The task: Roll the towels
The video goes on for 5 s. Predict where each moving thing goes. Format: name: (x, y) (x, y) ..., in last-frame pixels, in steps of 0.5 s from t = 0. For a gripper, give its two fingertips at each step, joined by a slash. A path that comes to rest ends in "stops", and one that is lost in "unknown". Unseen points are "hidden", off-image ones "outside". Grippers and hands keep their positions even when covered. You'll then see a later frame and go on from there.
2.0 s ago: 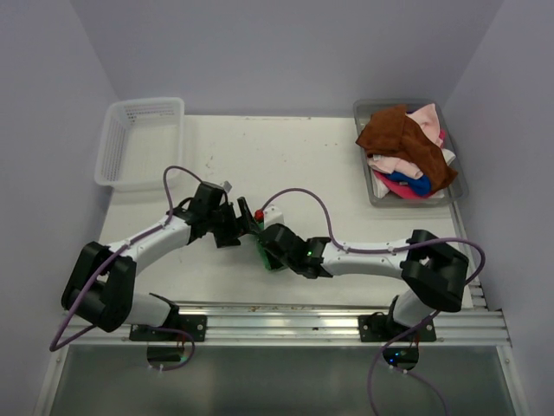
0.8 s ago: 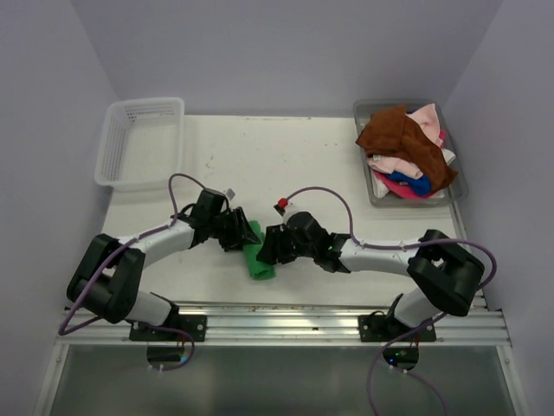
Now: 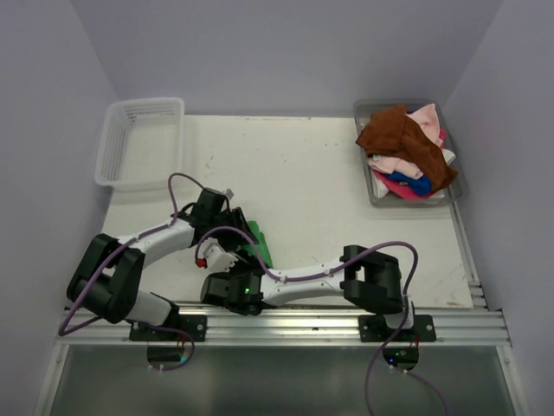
green towel: (257, 249) (259, 248) (256, 249) (254, 249) (252, 249) (252, 249) (249, 244) (224, 191) (192, 142) (161, 113) (153, 100)
robot's left gripper: (247, 247)/(257, 242) (244, 248)/(259, 241) (241, 246)/(261, 236) (242, 248)/(262, 238) (244, 249)/(261, 241) (244, 249)/(263, 239) (248, 245)/(255, 242) (235, 201)/(242, 197) (158, 118)/(164, 111) (149, 112)/(152, 104) (150, 101)/(152, 95)
robot's right gripper: (243, 271)/(256, 256) (255, 263)/(259, 260) (261, 258)/(265, 255) (259, 257)/(262, 255) (256, 256)/(259, 255) (256, 256)/(260, 255) (251, 259)/(267, 254) (280, 234)/(301, 228) (297, 243)/(319, 238) (302, 249)/(325, 245) (300, 251)/(323, 249)

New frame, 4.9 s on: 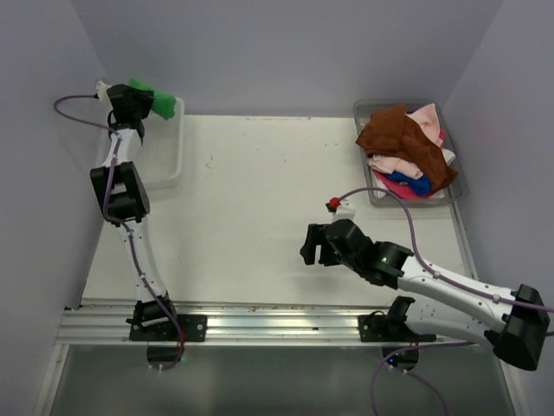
green towel: (152, 99) (158, 109) (159, 118) (158, 121) stops
robot's left gripper: (149, 100)/(151, 93) (155, 111)/(156, 104) (157, 119)/(159, 113) (157, 128)/(161, 110) (157, 132)/(161, 112) (154, 133)/(161, 112) (138, 117)/(150, 96) (180, 109)/(205, 95) (231, 175)/(260, 171) (242, 201)/(272, 203) (235, 212)/(265, 213)
robot's right gripper: (301, 251)/(324, 249) (295, 245)/(319, 243) (291, 242)/(315, 240) (290, 241)/(315, 239) (290, 242)/(314, 239) (288, 243)/(313, 240) (287, 246)/(311, 242) (312, 227)/(339, 226) (371, 166)/(396, 176) (383, 139)/(402, 148) (393, 141)/(393, 141)

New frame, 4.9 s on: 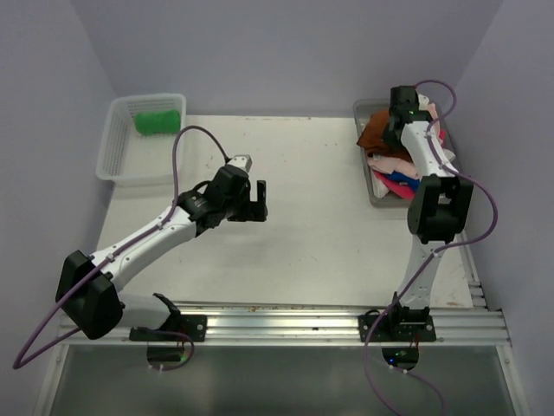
brown towel: (403, 145) (390, 139) (305, 232) (293, 245) (293, 243) (294, 216) (296, 186) (285, 228) stops
robot's left gripper: (237, 211)/(266, 212) (220, 193)/(250, 190) (191, 186)/(222, 177) (216, 235)/(244, 234) (233, 255)/(234, 255) (239, 236)/(239, 236) (216, 163)/(216, 163) (201, 217)/(221, 212) (188, 241)/(207, 235) (195, 245)/(206, 241) (192, 220)/(192, 220)
robot's right gripper: (392, 145)/(392, 145) (375, 115)/(375, 115) (259, 231)/(274, 227) (322, 222)/(340, 224) (344, 246)/(362, 253) (351, 255)/(351, 255) (368, 192)/(369, 192) (368, 230)/(388, 238) (363, 237)/(381, 245) (360, 238)/(378, 246) (355, 249)/(372, 258)

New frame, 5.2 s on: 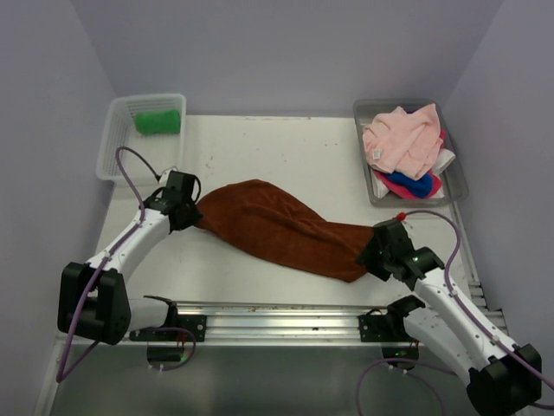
brown towel: (282, 231) (295, 212) (299, 203) (288, 212) (277, 220) (274, 222) (275, 219) (277, 215) (279, 202) (279, 193) (279, 221)
robot's left gripper: (193, 220)/(193, 220) (194, 220)/(194, 220) (162, 131)/(162, 131) (190, 246)/(190, 246) (190, 244)/(190, 244) (190, 242)/(190, 242) (190, 242)/(190, 242) (187, 222)/(187, 222) (168, 149)/(168, 149) (141, 145)/(141, 145) (118, 170)/(118, 170)
robot's right gripper: (356, 261)/(368, 269) (355, 265)/(356, 266) (366, 148)/(366, 148) (363, 241)/(376, 248) (356, 253)/(371, 261) (358, 244)/(370, 253) (362, 249)/(362, 250) (373, 237)/(373, 237) (397, 182)/(397, 182) (443, 189)/(443, 189) (458, 222)/(458, 222)

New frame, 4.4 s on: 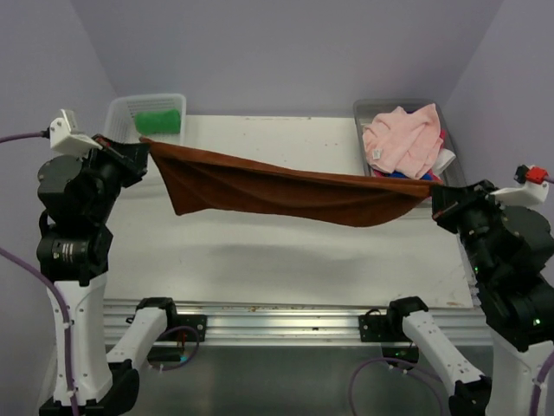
brown towel: (279, 190) (279, 217) (279, 242) (279, 231) (278, 235) (279, 237) (279, 237) (279, 238) (279, 238) (279, 238) (276, 243)
robot's left gripper: (146, 143)/(146, 143) (116, 168)/(116, 168) (169, 189)/(169, 189) (180, 193)/(180, 193) (182, 216)/(182, 216) (183, 225)/(183, 225) (181, 227)/(181, 227) (184, 239)/(184, 239) (179, 245)/(191, 236) (192, 229)/(208, 220) (203, 239)/(219, 230)
robot's right gripper: (436, 184)/(436, 184) (465, 221)/(465, 221) (394, 219)/(394, 219) (373, 205)/(373, 205) (377, 226)/(377, 226) (377, 241)/(377, 241) (376, 246)/(376, 246) (375, 252)/(375, 252) (371, 250)/(378, 255) (368, 242)/(371, 243) (360, 247)/(362, 248)

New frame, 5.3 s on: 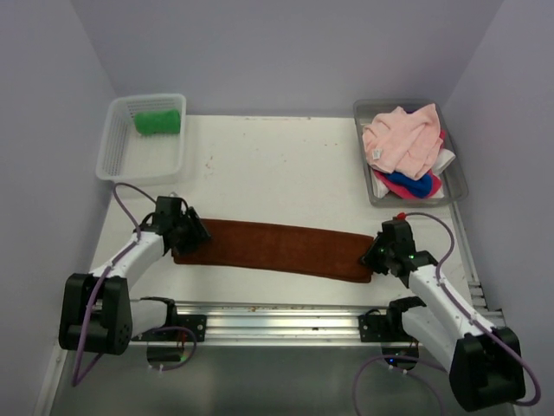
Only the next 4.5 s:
brown towel: (274, 249) (271, 250) (271, 250) (281, 245) (301, 240) (288, 243) (277, 245) (268, 245) stops
robot's left gripper: (195, 247)/(210, 237) (190, 241)/(207, 231) (194, 242)/(209, 232) (198, 238)/(212, 229) (238, 239)/(252, 232) (217, 236)/(233, 227) (211, 246)/(213, 245) (217, 243)/(217, 243) (217, 243)/(217, 243) (208, 245)/(208, 245)
robot's right gripper: (359, 259)/(361, 261) (366, 260)/(375, 266) (360, 257)/(367, 261) (368, 256)/(368, 256) (381, 225)/(382, 225) (332, 213)/(332, 213) (288, 220)/(288, 220) (237, 234)/(237, 234) (226, 240)/(226, 240) (220, 241)/(233, 235)

